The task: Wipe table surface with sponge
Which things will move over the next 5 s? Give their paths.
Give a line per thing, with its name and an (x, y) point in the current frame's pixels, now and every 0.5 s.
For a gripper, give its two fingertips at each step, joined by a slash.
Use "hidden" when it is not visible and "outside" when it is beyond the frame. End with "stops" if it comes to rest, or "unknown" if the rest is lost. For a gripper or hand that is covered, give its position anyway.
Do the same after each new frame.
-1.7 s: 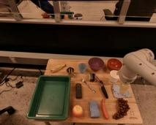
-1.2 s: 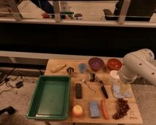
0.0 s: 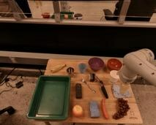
robot's right gripper: (120, 90)/(115, 73) (120, 90)/(115, 73) (120, 90)/(115, 73) (120, 90)/(115, 73) (120, 90)/(115, 73) (119, 91)/(114, 73) (116, 95)/(109, 77) (112, 101)/(105, 82) (108, 110)/(99, 89) (104, 113)/(94, 93) (100, 116)/(92, 95)

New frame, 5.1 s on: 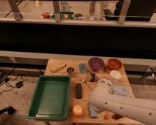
robot's right gripper: (100, 117)/(92, 96) (97, 119)/(90, 99) (96, 119)/(89, 100) (95, 118)/(88, 99) (94, 118)/(86, 99) (94, 119)/(86, 100) outside/(90, 105) (92, 122)/(89, 101) (92, 120)/(89, 100) (93, 117)/(89, 98) (95, 116)/(90, 97)

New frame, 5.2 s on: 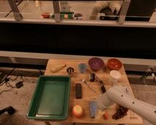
blue sponge: (94, 109) (94, 110) (94, 110) (95, 110) (95, 110) (95, 110) (95, 109) (95, 109) (95, 108) (96, 108) (96, 107)
robot's right gripper: (95, 116)/(90, 98) (95, 116)/(90, 98) (94, 113)/(91, 102) (94, 111)/(92, 104) (94, 111)/(93, 104) (95, 111)/(93, 104) (95, 110)/(93, 103) (95, 109)/(93, 102) (94, 107)/(93, 100) (94, 105)/(93, 99) (95, 105)/(93, 98)

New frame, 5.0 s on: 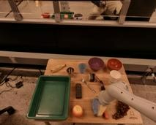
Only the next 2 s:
blue sponge: (96, 107) (95, 107) (94, 107) (92, 108) (92, 108)
robot's right gripper: (95, 105)/(93, 98) (94, 105)/(93, 98) (92, 105)/(91, 98) (91, 105)/(90, 99) (90, 108)/(89, 101)

